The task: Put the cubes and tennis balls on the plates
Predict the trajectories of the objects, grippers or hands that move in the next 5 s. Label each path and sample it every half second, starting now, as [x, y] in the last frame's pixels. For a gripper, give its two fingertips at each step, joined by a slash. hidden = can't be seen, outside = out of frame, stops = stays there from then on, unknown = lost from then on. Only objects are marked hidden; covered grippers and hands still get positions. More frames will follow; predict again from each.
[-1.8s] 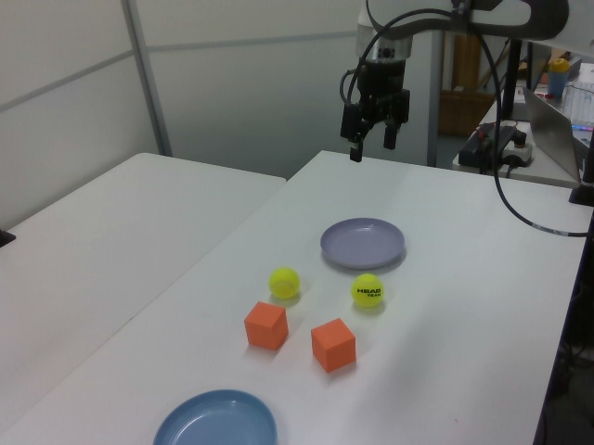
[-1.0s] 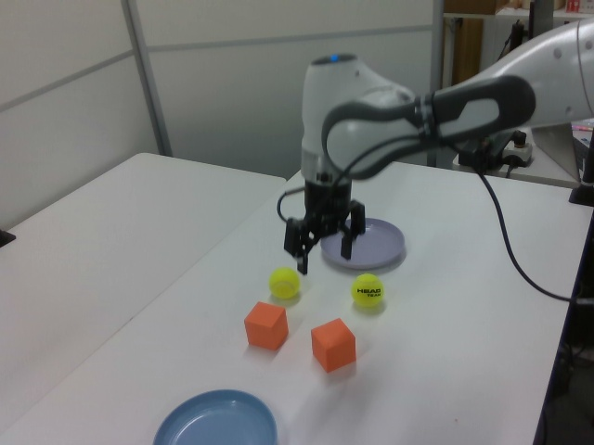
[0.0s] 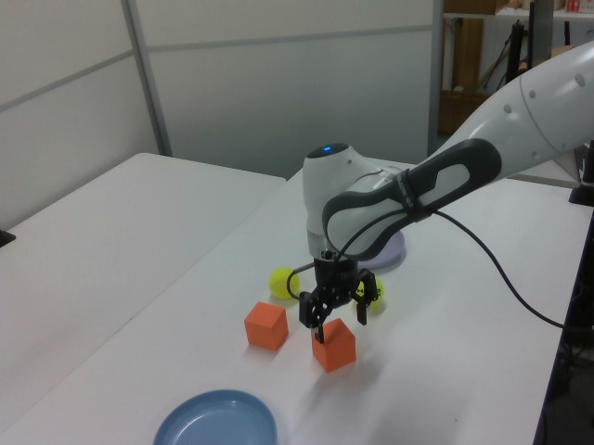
orange cube: [333, 345] [335, 344] [329, 341] [286, 342] [237, 398] [223, 426] [217, 431] stops
gripper: [361, 322]/[321, 338] [359, 333]/[322, 351] [351, 344]/[320, 360] [302, 329]/[276, 343] [251, 384]/[225, 406] [237, 422]/outside [223, 362]/[186, 396] [263, 279]/[241, 307] [272, 287]/[252, 313] [279, 297]/[259, 323] [284, 314]/[265, 339]

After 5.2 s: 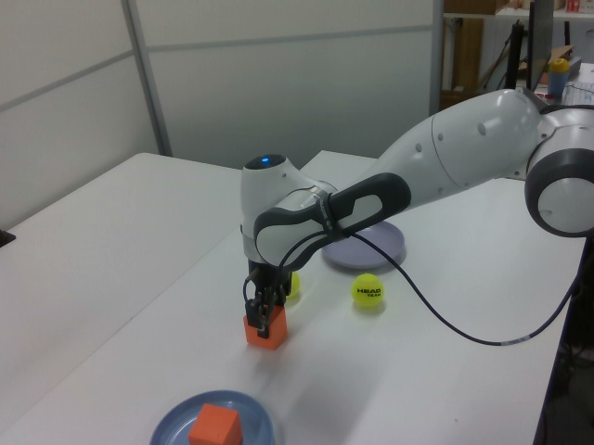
orange cube: [265, 325] [226, 327] [219, 375] [217, 403] stops
gripper: [280, 317]/[265, 336] [242, 316]/[224, 334] [230, 376]/[211, 402] [233, 391]/[215, 418] [232, 361]/[205, 401] [282, 245]/[247, 266] [342, 251]/[307, 267] [364, 271]/[330, 285] [375, 268]/[340, 282] [390, 271]/[356, 285] [385, 281]/[353, 296]

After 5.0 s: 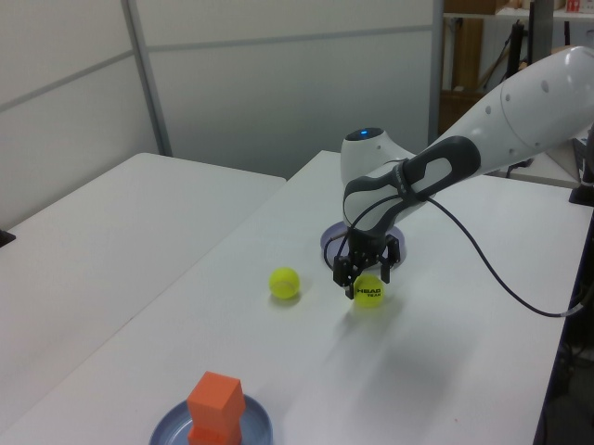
yellow tennis ball with HEAD logo: [368, 290] [367, 287] [365, 232] [363, 240] stops
plain yellow tennis ball: [284, 283] [284, 283] [284, 283] [284, 283] [284, 283] [284, 283] [284, 283] [284, 283] [283, 285] [301, 235] [342, 205]
gripper: [386, 281]/[352, 296] [379, 283]/[355, 294] [376, 229]/[352, 238] [374, 234]/[352, 244] [375, 223]/[347, 238] [334, 209]/[307, 224] [311, 256]/[286, 272] [301, 269]/[276, 286] [294, 281]/[273, 297] [296, 242]/[276, 253] [353, 204]/[334, 212]

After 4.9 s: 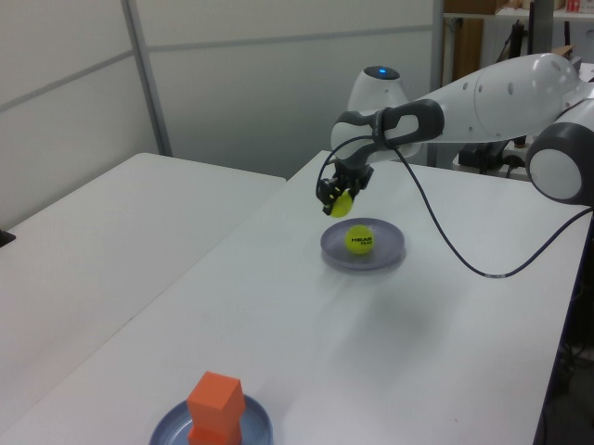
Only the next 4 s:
plain yellow tennis ball: [339, 203] [358, 215] [353, 224] stops
gripper: [348, 203]/[328, 212] [369, 214]/[349, 223] [370, 213]/[345, 226] [359, 193]/[332, 202] [344, 204]/[312, 220] [353, 199]/[320, 214] stops

